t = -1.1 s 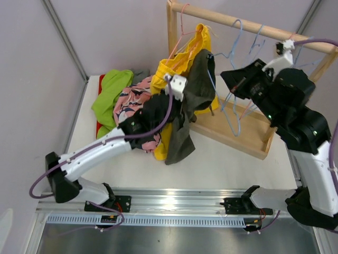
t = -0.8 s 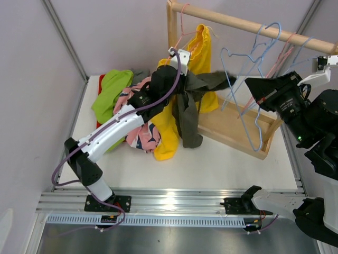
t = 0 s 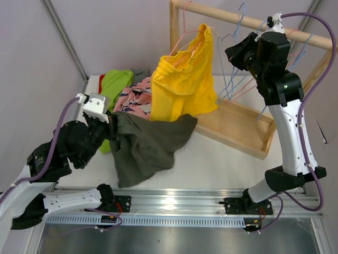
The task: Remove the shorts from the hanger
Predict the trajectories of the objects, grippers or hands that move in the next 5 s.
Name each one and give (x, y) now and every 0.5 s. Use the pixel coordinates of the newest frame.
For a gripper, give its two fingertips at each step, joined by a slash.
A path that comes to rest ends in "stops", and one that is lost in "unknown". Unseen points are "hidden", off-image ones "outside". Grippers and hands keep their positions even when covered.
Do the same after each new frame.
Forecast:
dark olive shorts: (148, 144) (129, 113) (116, 88) (126, 94) (131, 101) (131, 101) (131, 101) (133, 100) (135, 98) stops
yellow shorts: (182, 86) (178, 90) (176, 94) (176, 94) (177, 94) (177, 94) (176, 94) (180, 88) (183, 84) (185, 90) (186, 95)
blue wire hanger: (228, 61) (231, 65) (232, 69) (233, 67) (238, 66) (241, 66) (240, 65) (241, 65) (244, 65) (246, 66) (243, 66)
pink wire hanger: (183, 46) (182, 47) (181, 48) (181, 48) (181, 48) (180, 48) (179, 47) (179, 40) (187, 38) (193, 45) (194, 54)
robot's left gripper: (120, 113)/(120, 113) (91, 73)/(91, 73) (90, 20)/(90, 20) (116, 45)/(136, 45) (96, 77)/(118, 76) (106, 112)/(126, 110) (108, 111)/(127, 110) (111, 110)/(130, 110) (146, 99)/(161, 110) (171, 103)/(171, 103) (158, 138)/(158, 138)
robot's right gripper: (228, 50)/(228, 51) (228, 67)/(228, 67) (220, 88)/(234, 97) (216, 81)/(229, 86) (181, 50)/(195, 53) (159, 43)/(174, 48) (160, 45)/(169, 48) (165, 48)/(165, 48) (176, 45)/(176, 45) (181, 55)/(181, 55) (186, 50)/(186, 50)

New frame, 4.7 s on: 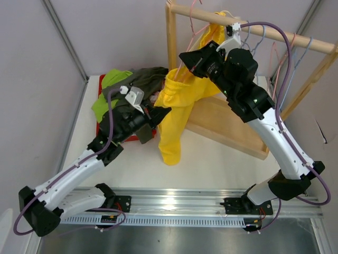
yellow shorts: (185, 91) (186, 97) (185, 104) (162, 111) (124, 109) (123, 104) (126, 108) (123, 110) stops
blue wire hanger: (246, 66) (242, 67) (238, 68) (236, 68) (234, 67) (233, 67) (232, 68) (228, 63) (233, 66) (234, 67) (237, 68)
pink wire hanger: (193, 44) (195, 60) (194, 72) (199, 69) (212, 59) (213, 64) (220, 67) (210, 58) (213, 60) (215, 61) (218, 62)
robot's left gripper: (170, 108)/(170, 108) (158, 142)/(158, 142) (171, 101)/(171, 101) (155, 84)/(155, 84) (83, 41)/(83, 41) (107, 41)/(107, 41) (107, 59)/(125, 55) (69, 34)/(94, 28) (105, 100)/(126, 99) (105, 135)/(125, 135) (103, 136)/(123, 135)
robot's right gripper: (183, 54)/(183, 54) (184, 52)/(184, 52) (191, 76)/(191, 76) (190, 72)/(190, 72) (206, 53)/(206, 53) (207, 65)/(207, 65) (211, 68)/(211, 68) (206, 71)/(210, 85) (216, 104)/(228, 111) (234, 136)/(250, 140) (247, 134)/(264, 140)

